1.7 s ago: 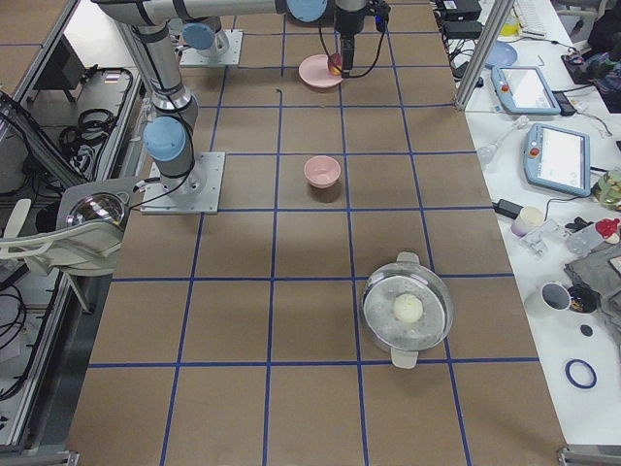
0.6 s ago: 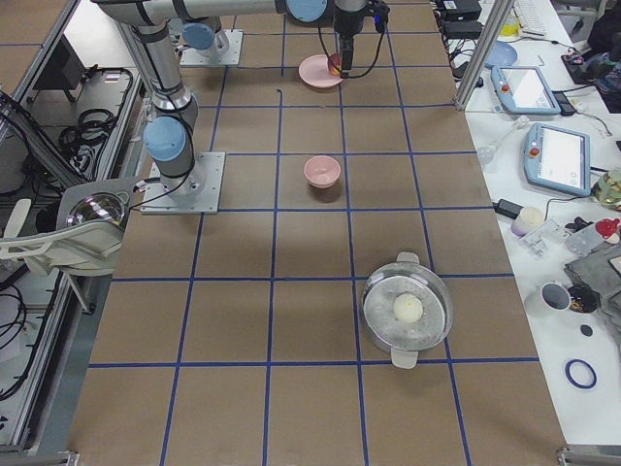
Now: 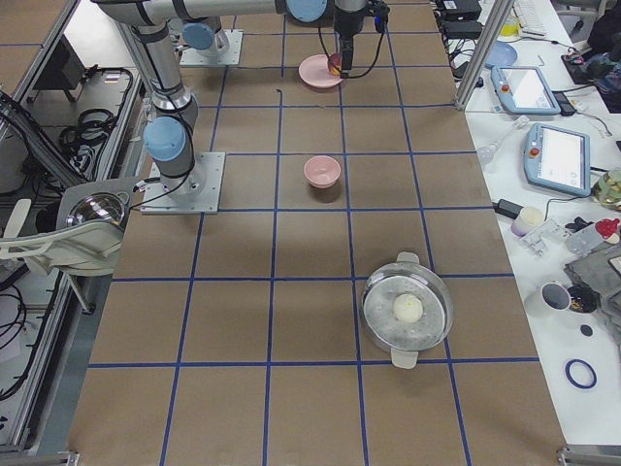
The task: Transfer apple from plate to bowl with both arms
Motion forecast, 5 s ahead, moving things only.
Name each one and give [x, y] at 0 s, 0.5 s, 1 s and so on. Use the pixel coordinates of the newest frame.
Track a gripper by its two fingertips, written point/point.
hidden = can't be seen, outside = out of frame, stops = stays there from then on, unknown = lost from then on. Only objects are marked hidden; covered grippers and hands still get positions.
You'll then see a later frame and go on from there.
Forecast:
small pink bowl: [322, 172] [322, 172] [322, 172] [322, 172] [322, 172] [322, 172] [322, 172] [322, 172] [322, 172] [329, 152] [331, 134]
left gripper: [343, 49]/[343, 43] [343, 49]/[343, 43] [343, 49]/[343, 43] [342, 49]/[342, 43] [342, 49]/[342, 43] [339, 50]/[339, 43] [336, 53]/[336, 45] [336, 61]/[336, 52] [337, 69]/[337, 59] [339, 68]/[339, 59] [336, 62]/[336, 54]
right gripper: [345, 78]/[345, 71] [345, 78]/[345, 71] [345, 78]/[345, 71] [345, 80]/[345, 73] [345, 96]/[345, 88] [342, 128]/[342, 120] [336, 168]/[337, 161] [331, 177]/[332, 170] [326, 185]/[327, 180] [332, 166]/[332, 162] [332, 147]/[332, 143]

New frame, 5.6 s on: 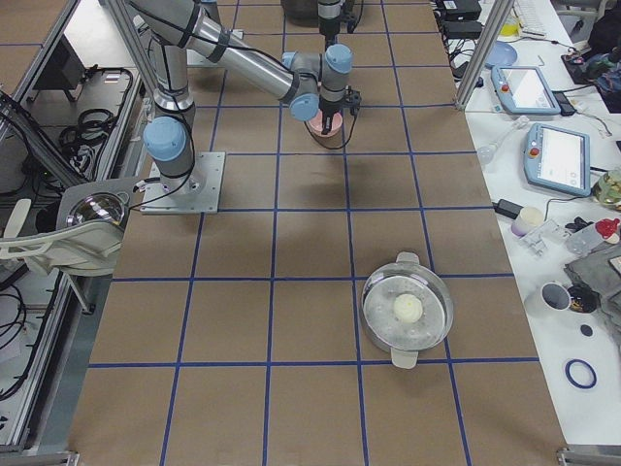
red-yellow apple: hidden hidden hidden [330, 92] [328, 108] [326, 115] [325, 118] stops
left gripper: [330, 53]/[330, 46] [330, 59]/[329, 51] [332, 75]/[328, 68] [334, 96]/[327, 89] [332, 111]/[325, 104] [332, 104]/[326, 96] [333, 87]/[328, 79] [335, 72]/[331, 63] [338, 64]/[335, 56] [341, 57]/[339, 49] [343, 51]/[343, 44]
right gripper: [326, 135]/[326, 130] [336, 123]/[336, 116] [343, 100]/[343, 93] [346, 81]/[346, 75] stops

